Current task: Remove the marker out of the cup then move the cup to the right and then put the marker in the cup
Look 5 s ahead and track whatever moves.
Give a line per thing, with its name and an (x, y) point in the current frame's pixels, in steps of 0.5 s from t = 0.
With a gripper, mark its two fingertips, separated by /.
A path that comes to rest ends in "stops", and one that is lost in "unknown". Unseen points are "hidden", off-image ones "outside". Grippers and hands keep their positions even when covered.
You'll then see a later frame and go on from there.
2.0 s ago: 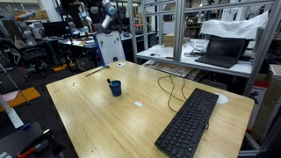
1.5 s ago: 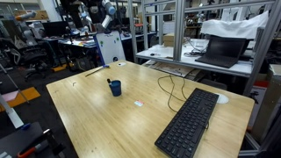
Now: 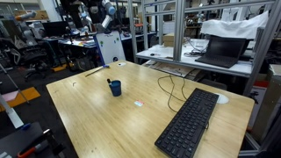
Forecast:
gripper: (97, 23)/(81, 27) (97, 23)/(81, 27) (97, 23)/(81, 27) (95, 25)/(82, 29) (95, 42)/(90, 41) (105, 55)/(102, 52) (111, 66)/(107, 62) (113, 66)/(108, 63) (113, 69)/(108, 65) (116, 72)/(111, 67) (117, 76)/(112, 71)

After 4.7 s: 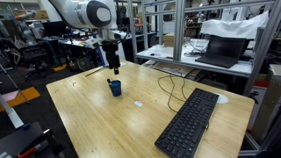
black and white marker: (113, 86) (113, 86) (113, 86) (113, 86) (113, 86) (113, 86) (113, 80) (115, 70) (122, 75) (128, 87) (126, 95)
gripper: (117, 74)/(112, 69) (116, 78)/(112, 72) (113, 82)/(109, 76) (112, 85)/(109, 79) (110, 85)/(108, 82) (109, 84)/(108, 83) (109, 79)/(108, 78) (109, 66)/(109, 65) (117, 73)/(116, 72) (125, 88)/(124, 87) (120, 97)/(119, 95)

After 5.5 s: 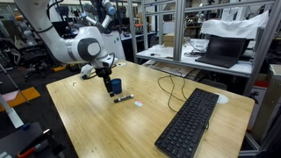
blue cup: (116, 86) (116, 86) (116, 86) (116, 86) (116, 86) (116, 86) (116, 86) (118, 85) (121, 83) (120, 86) (115, 98)
gripper: (113, 95)/(111, 89) (106, 76)/(105, 70) (105, 70)/(104, 65) (110, 76)/(108, 71) (113, 81)/(110, 75) (118, 85)/(115, 79) (120, 87)/(118, 84) (120, 87)/(120, 87) (122, 84)/(122, 83) (121, 87)/(120, 87) (113, 101)/(113, 100)

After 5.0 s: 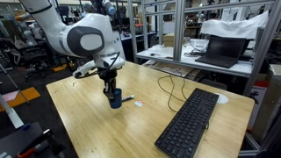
blue cup: (115, 98) (121, 104) (122, 106) stops
gripper: (113, 101)/(113, 100) (118, 108)/(119, 108) (120, 110)/(120, 109) (119, 110)/(119, 109) (115, 111)/(120, 103) (107, 99)/(115, 88) (106, 83)/(109, 75) (118, 78)/(115, 73) (125, 88)/(119, 82) (127, 95)/(123, 87) (127, 99)/(123, 91)

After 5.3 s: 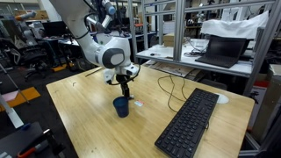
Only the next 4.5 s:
black and white marker: (124, 99) (124, 99) (124, 95) (126, 85) (127, 86) (124, 91) (125, 93) (126, 94) (128, 96) (129, 100)
blue cup: (122, 107) (122, 107) (122, 107) (122, 107) (122, 107) (122, 107) (123, 109) (124, 111) stops
gripper: (127, 101)/(124, 94) (126, 100)/(125, 97) (127, 96)/(127, 95) (129, 83)/(128, 82) (130, 86)/(130, 85) (126, 90)/(126, 89) (123, 100)/(124, 98) (126, 96)/(127, 94) (128, 97)/(129, 95) (129, 100)/(131, 99)

